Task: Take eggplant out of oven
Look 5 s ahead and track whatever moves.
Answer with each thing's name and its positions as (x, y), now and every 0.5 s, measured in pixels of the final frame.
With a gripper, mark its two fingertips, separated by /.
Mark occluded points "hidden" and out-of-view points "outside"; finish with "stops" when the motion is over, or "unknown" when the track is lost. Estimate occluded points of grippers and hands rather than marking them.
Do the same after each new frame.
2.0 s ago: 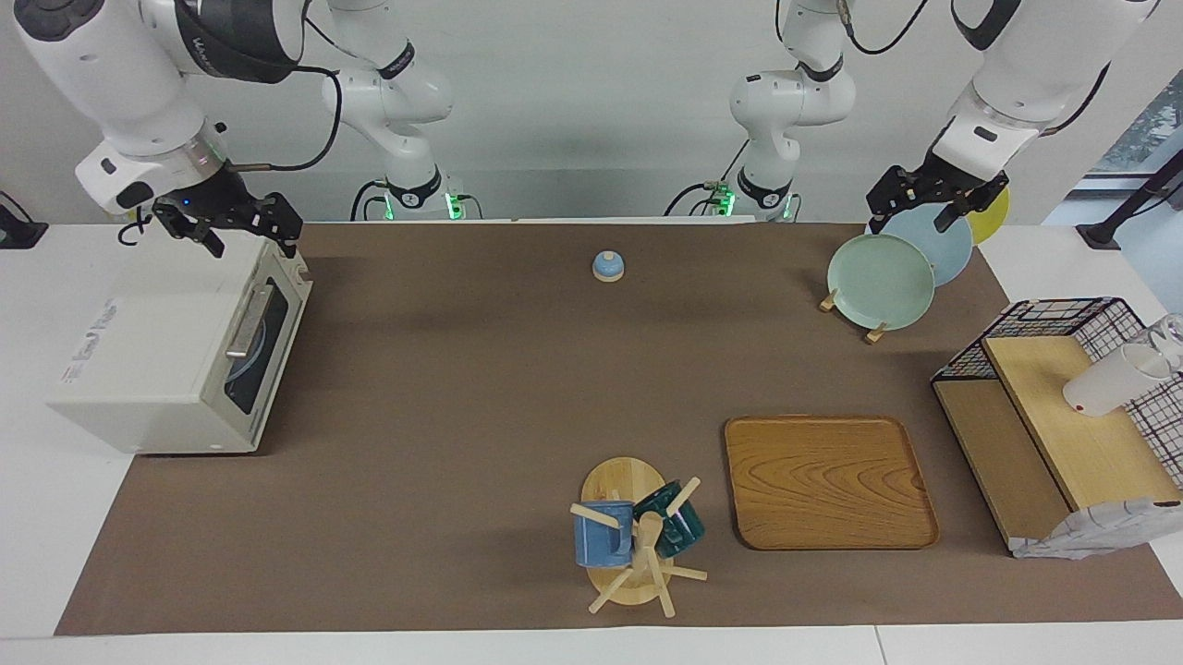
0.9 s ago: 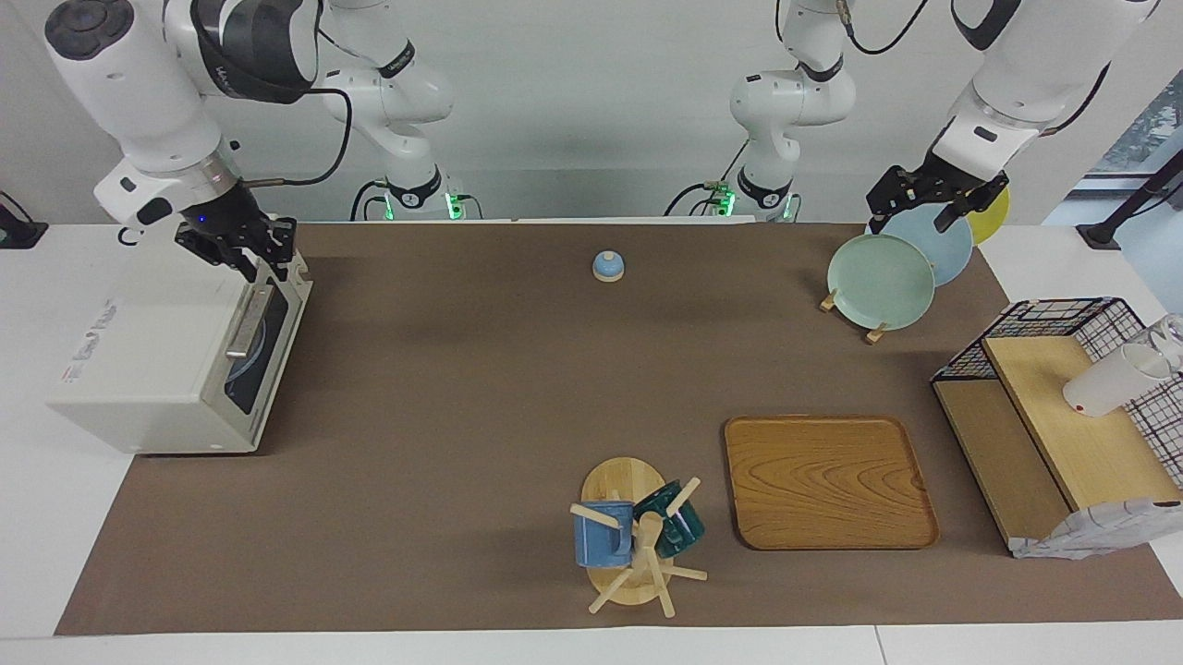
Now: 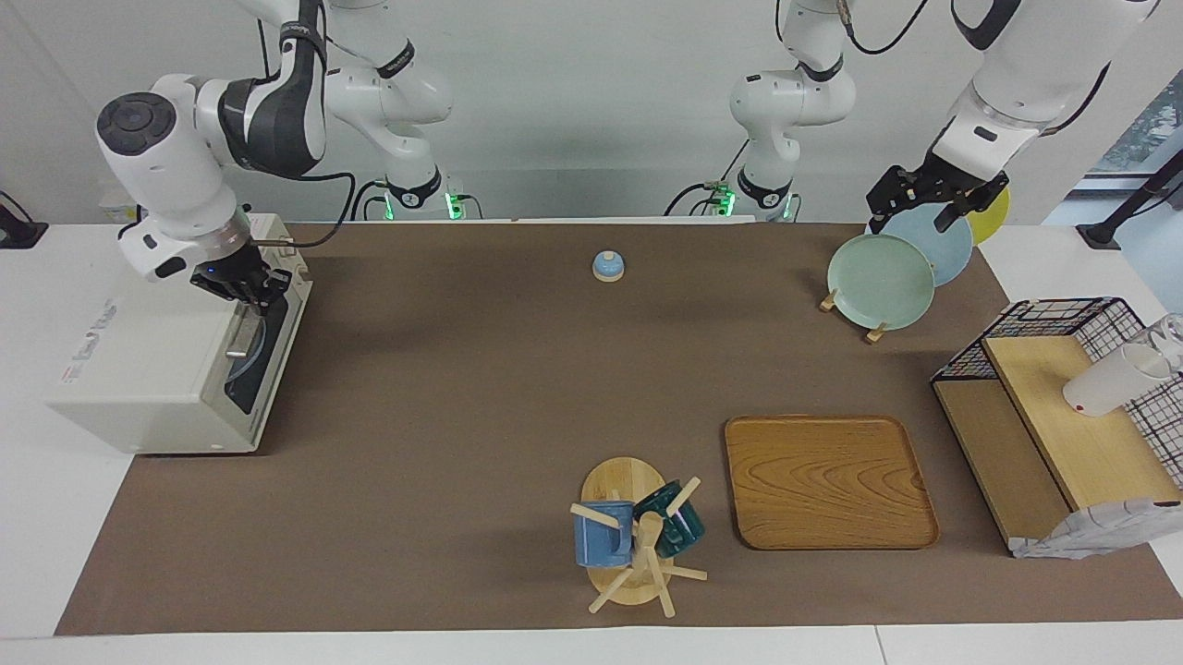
oven door with glass window: (259, 347) (259, 347) (261, 349) (286, 355) (312, 367) (322, 375) stops
robot's right gripper: (263, 310)/(263, 310) (260, 315)/(261, 316) (273, 319)/(274, 319) (336, 351)/(337, 351) (367, 378)/(368, 378) (373, 391)/(374, 391) (356, 351)/(373, 353) (314, 343)/(344, 346) stops

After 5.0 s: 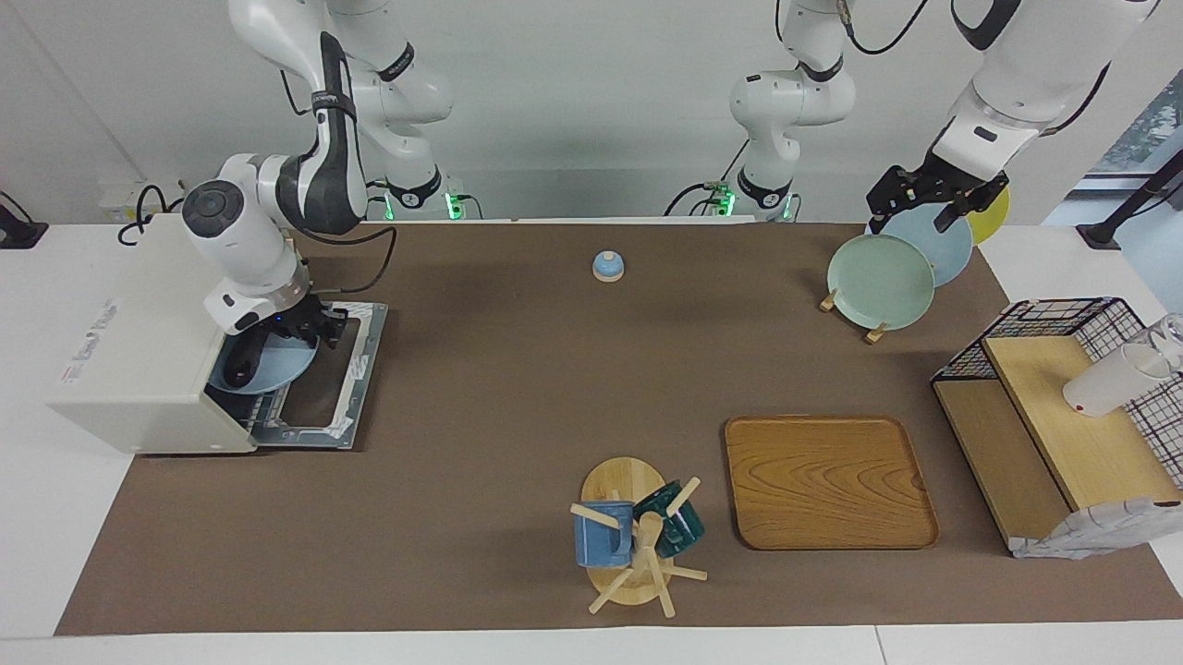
light blue plate: (261, 351) (282, 354) (354, 347) (464, 328) (545, 357) (610, 353) stops
dark purple eggplant: (248, 347) (271, 352) (345, 345) (453, 326) (535, 356) (590, 344) (601, 357) stops
robot's left gripper: (879, 228)/(939, 225) (879, 228)/(939, 225) (879, 228)/(939, 225) (879, 228)/(939, 225) (879, 228)/(939, 225) (879, 228)/(939, 225) (879, 228)/(939, 225) (866, 232)/(927, 231) (738, 272)/(796, 280) (618, 340)/(670, 350) (584, 363)/(631, 372)
robot's right gripper: (314, 345)/(334, 345) (320, 346)/(324, 346) (402, 331)/(403, 331) (519, 314)/(520, 314) (595, 349)/(596, 349) (657, 347)/(658, 347) (647, 357)/(672, 357) (507, 351)/(510, 351) (420, 369)/(421, 370) (389, 379)/(389, 379) (382, 376)/(383, 376)

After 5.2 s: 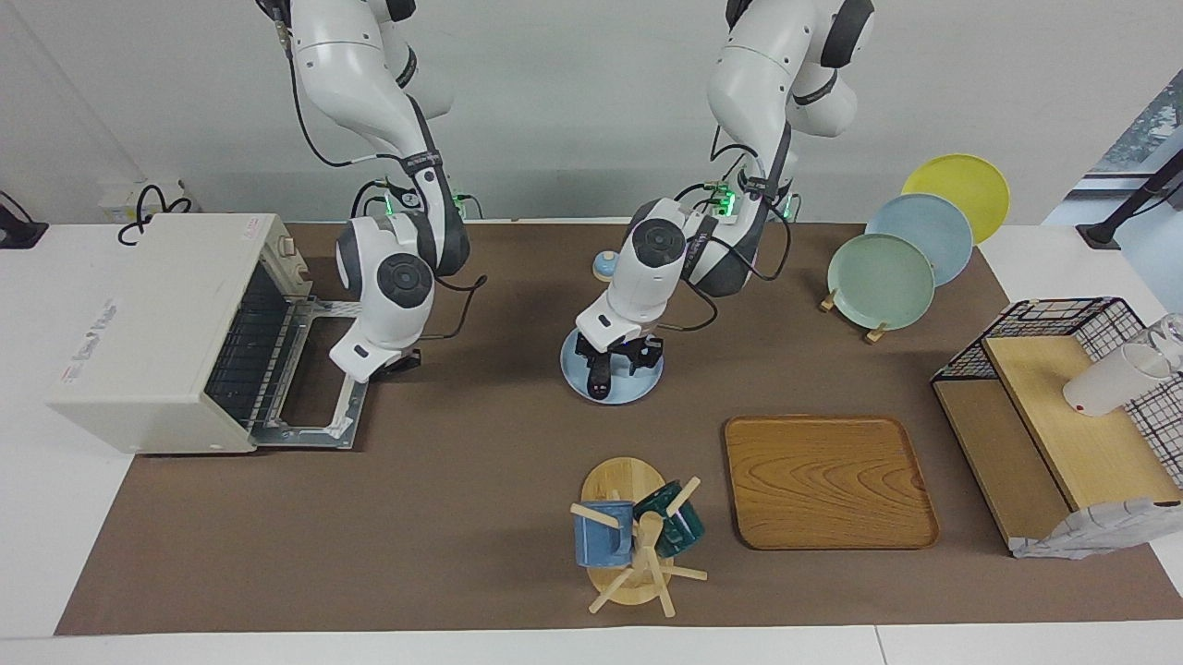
oven door with glass window: (322, 375) (311, 366) (278, 351) (266, 349) stops
dark purple eggplant: (599, 360) (607, 362) (660, 370) (772, 403) (839, 451) (843, 486) stops
robot's left gripper: (589, 366)/(630, 374) (597, 368)/(614, 371) (629, 365)/(646, 366) (766, 400)/(784, 398) (827, 472)/(845, 470) (830, 489)/(848, 487) (825, 477)/(875, 472) (874, 380)/(934, 373) (878, 286)/(938, 278) (854, 268)/(911, 262) (876, 245)/(932, 237)
robot's right gripper: (376, 377)/(376, 377) (361, 365)/(361, 365) (276, 327)/(276, 327) (272, 302)/(273, 302) (299, 313)/(300, 313) (297, 317)/(297, 317) (294, 310)/(294, 309) (282, 298)/(283, 298) (272, 279)/(312, 274) (240, 277)/(306, 271) (232, 277)/(300, 272)

